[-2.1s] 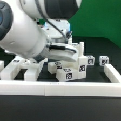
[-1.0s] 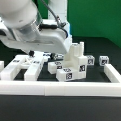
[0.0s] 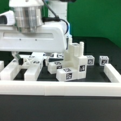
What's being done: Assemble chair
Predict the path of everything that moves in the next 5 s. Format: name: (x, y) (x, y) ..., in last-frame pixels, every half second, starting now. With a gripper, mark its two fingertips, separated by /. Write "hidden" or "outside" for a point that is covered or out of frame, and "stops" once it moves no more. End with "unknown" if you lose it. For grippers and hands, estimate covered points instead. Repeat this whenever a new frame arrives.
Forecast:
white chair back: (25, 65) (24, 65) (24, 65) (24, 65) (24, 65) (23, 58) (22, 50) (23, 45) (29, 36) (37, 33) (56, 25)
gripper: (22, 66)/(43, 67) (18, 69)/(40, 69) (21, 73)/(42, 73) (22, 75)/(42, 76) (28, 76)/(37, 76) (25, 67)/(35, 67) (23, 53)/(33, 53) (24, 54)/(33, 54) (30, 40)/(38, 39) (31, 40)/(38, 40) (43, 28)/(47, 29)

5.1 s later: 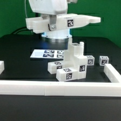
white chair back: (60, 23) (68, 26) (74, 28) (73, 29) (73, 30) (78, 31) (78, 32) (79, 33) (80, 34) (79, 32) (83, 34)
gripper: (48, 29)/(52, 30) (58, 32)/(62, 34) (62, 35)/(66, 36) (61, 35)/(65, 36) (60, 36)/(65, 37) (65, 38)/(69, 39) (69, 39)/(73, 39) (68, 39)/(72, 40) (67, 39)/(72, 40) (66, 39)/(70, 40) (71, 38)/(76, 39)

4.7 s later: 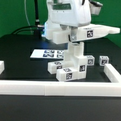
white chair back: (80, 33) (85, 34) (84, 34) (82, 34) (82, 34) (82, 35) (83, 35) (83, 35) (83, 35) (83, 34) (82, 34)
gripper: (68, 39)/(72, 40) (73, 38)/(77, 39) (71, 39)/(75, 40) (70, 37)/(74, 38) (69, 41)/(72, 43) (69, 41)/(72, 43) (70, 41)/(74, 43) (70, 41)/(74, 43) (70, 41)/(74, 43) (70, 40)/(73, 42) (69, 41)/(73, 43)

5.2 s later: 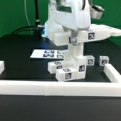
white chair back: (82, 34) (83, 31) (80, 28) (81, 30) (82, 33) (89, 36) (82, 33) (82, 33) (82, 33) (83, 34) (84, 36)
gripper: (69, 40)/(72, 41) (70, 37)/(74, 38) (66, 33)/(70, 34) (67, 37)/(71, 38) (68, 39)/(72, 40) (77, 40)/(82, 41) (69, 36)/(74, 37) (68, 37)/(71, 38) (69, 36)/(73, 37) (71, 38)/(75, 39) (71, 40)/(75, 41)

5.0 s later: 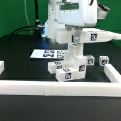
white chair back: (84, 36) (84, 36) (83, 35) (82, 35) (83, 35) (78, 35) (79, 35) (83, 36) (81, 36) stops
gripper: (71, 40)/(75, 41) (71, 40)/(75, 41) (71, 40)/(76, 41) (70, 40)/(75, 41) (70, 40)/(75, 41) (66, 40)/(70, 41) (67, 41)/(70, 42) (70, 41)/(75, 42) (69, 41)/(73, 43) (69, 41)/(73, 43) (68, 41)/(71, 43)

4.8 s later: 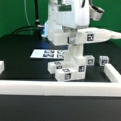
white chair back: (81, 36) (81, 36) (81, 36) (81, 36) (81, 37) (81, 37) (80, 37) (80, 37) (81, 37) (82, 37) (83, 37)
white chair seat with legs: (70, 63) (70, 63) (70, 63) (70, 63) (70, 63) (69, 63) (69, 63) (69, 63) (70, 64) (71, 64) (72, 65)

